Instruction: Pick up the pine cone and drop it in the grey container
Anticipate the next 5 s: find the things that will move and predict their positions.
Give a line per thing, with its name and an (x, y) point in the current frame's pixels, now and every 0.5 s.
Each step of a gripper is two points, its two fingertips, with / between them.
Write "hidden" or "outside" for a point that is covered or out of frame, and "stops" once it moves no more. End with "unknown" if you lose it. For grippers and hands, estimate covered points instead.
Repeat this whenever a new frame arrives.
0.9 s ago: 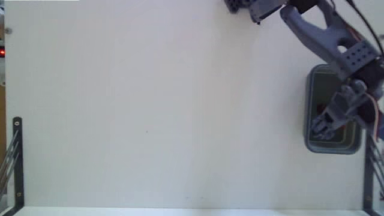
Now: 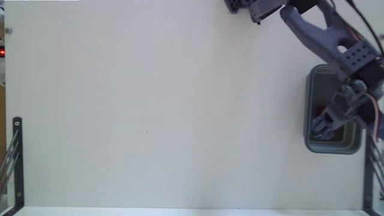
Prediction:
gripper: (355, 118)/(319, 72) (355, 118)/(319, 72) (355, 118)/(319, 72) (353, 116)/(318, 70) (338, 116)/(307, 68) (314, 113)/(291, 62) (290, 104)/(276, 53) (271, 95)/(265, 44) (261, 88)/(260, 39) stops

